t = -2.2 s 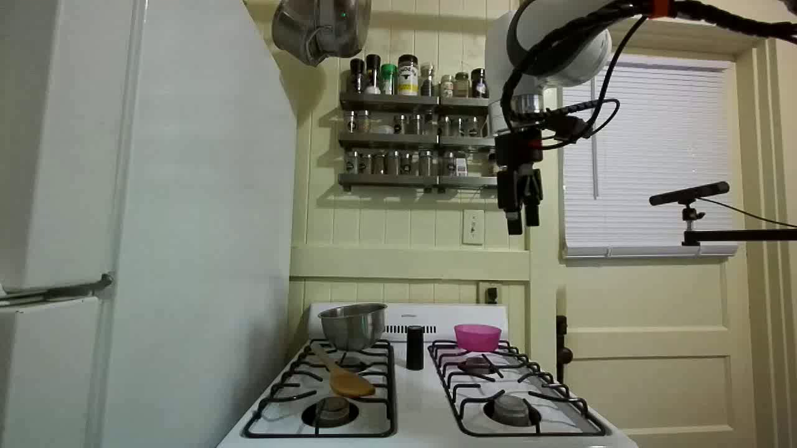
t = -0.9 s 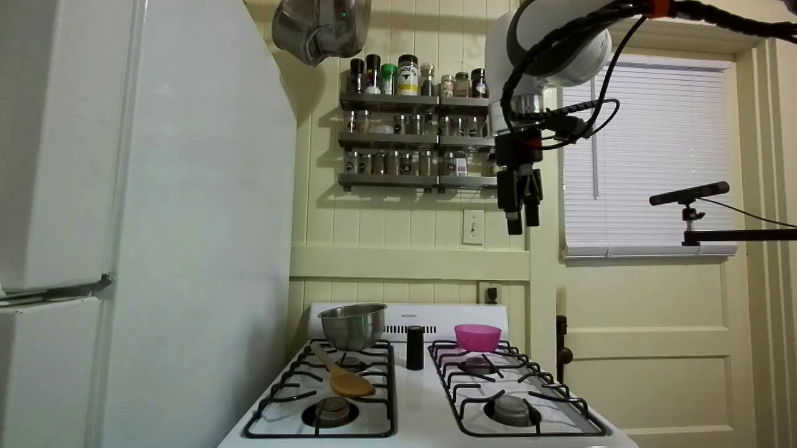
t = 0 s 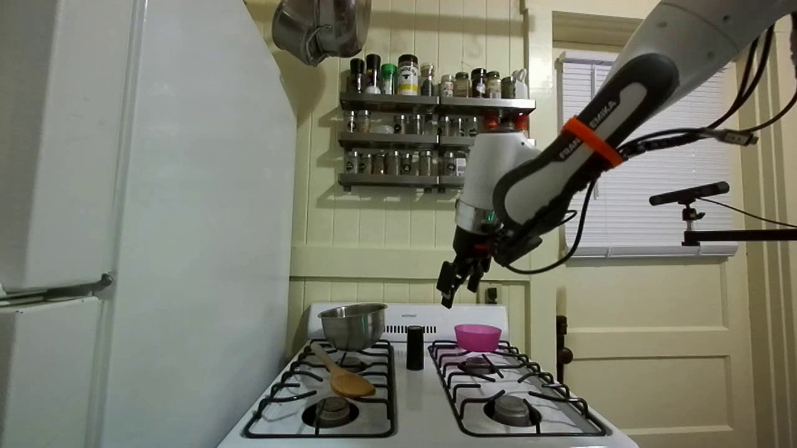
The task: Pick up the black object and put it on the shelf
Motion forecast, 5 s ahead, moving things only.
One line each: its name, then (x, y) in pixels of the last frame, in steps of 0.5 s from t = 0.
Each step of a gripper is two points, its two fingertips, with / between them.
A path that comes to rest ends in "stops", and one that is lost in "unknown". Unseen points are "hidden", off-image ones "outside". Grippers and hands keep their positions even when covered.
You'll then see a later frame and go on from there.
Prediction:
gripper: (470, 291)/(447, 306) (465, 296)/(443, 312) (441, 289)/(417, 300) (445, 289)/(420, 293) (437, 333)/(410, 336) (435, 351)/(406, 355) stops

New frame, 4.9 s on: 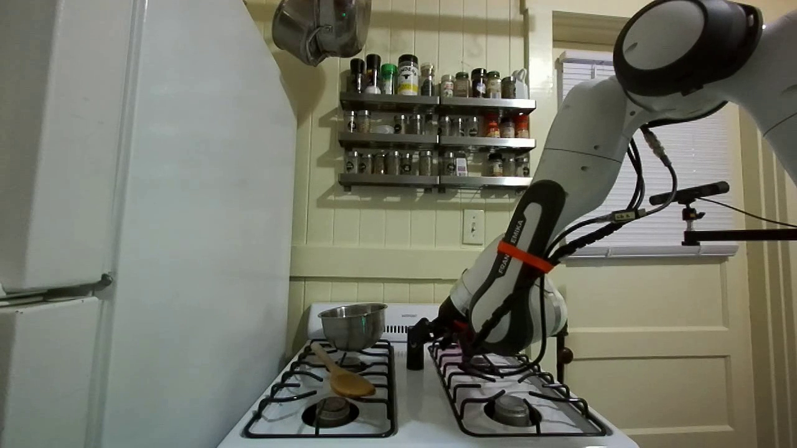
black cylindrical spice shaker: (415, 347) (415, 347) (415, 347) (415, 347) (415, 347) (418, 339) (434, 314) (470, 288) (502, 268) (527, 250) (527, 235)
gripper: (439, 348)/(409, 352) (438, 352)/(409, 359) (431, 351)/(406, 357) (428, 349)/(402, 357) (419, 352)/(405, 357) (419, 348)/(406, 353) (429, 323)/(415, 326) (483, 299)/(470, 300) (523, 280)/(509, 281) (530, 260)/(516, 261) (532, 243)/(519, 246)

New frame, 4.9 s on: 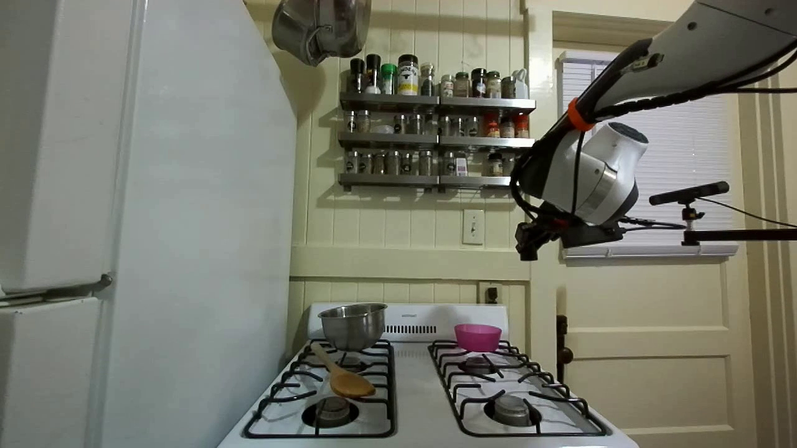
black cylindrical spice shaker: (528, 241) (521, 195) (515, 161) (509, 159) (509, 159) (504, 156) (500, 158) (498, 160) (494, 164) (490, 166) (486, 168)
gripper: (531, 249)/(518, 251) (525, 201)/(512, 203) (520, 167)/(507, 169) (513, 166)/(502, 168) (512, 164)/(501, 166) (506, 159)/(496, 164) (502, 159)/(493, 166) (500, 161)/(491, 168) (495, 165)/(487, 172) (490, 167)/(481, 173) (488, 168)/(479, 172)

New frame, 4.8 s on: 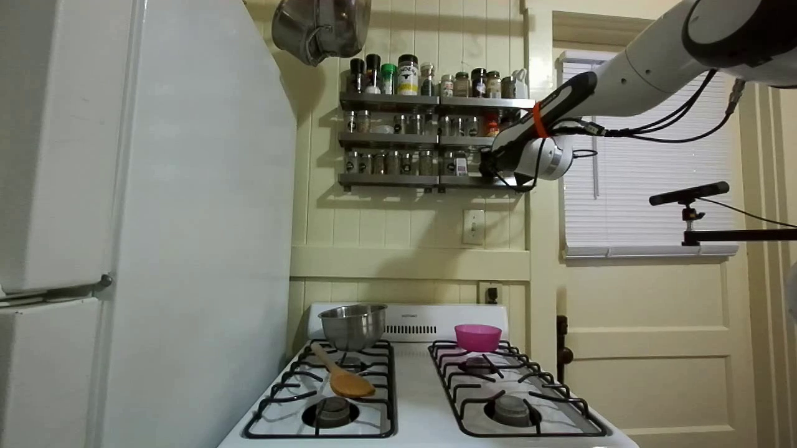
gripper: (489, 167)/(480, 172) (485, 171)/(475, 174) (490, 170)/(479, 171) (486, 170)/(475, 169) (484, 175)/(473, 174) (485, 176)/(472, 174) (491, 171)/(467, 169) (497, 166)/(472, 163) (511, 165)/(487, 163) (496, 167)/(488, 166) (488, 165)/(487, 165)

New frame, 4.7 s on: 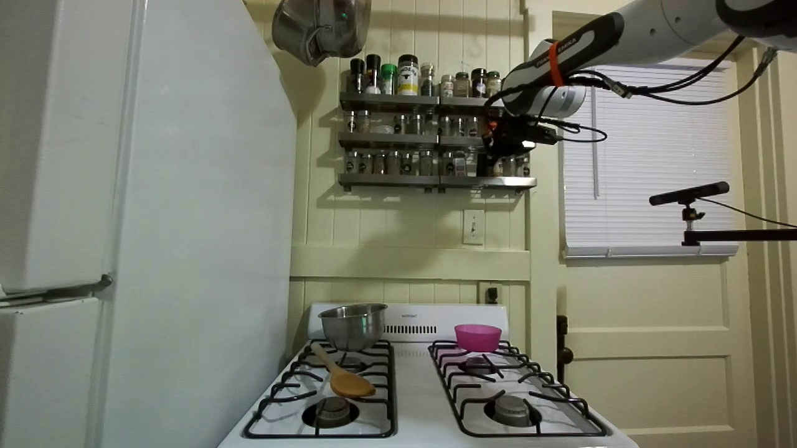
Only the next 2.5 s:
gripper: (492, 166)/(488, 165) (487, 166)/(487, 166) (483, 168)/(483, 168) (480, 162)/(478, 162) (507, 150)/(491, 140) (534, 156)/(508, 134)

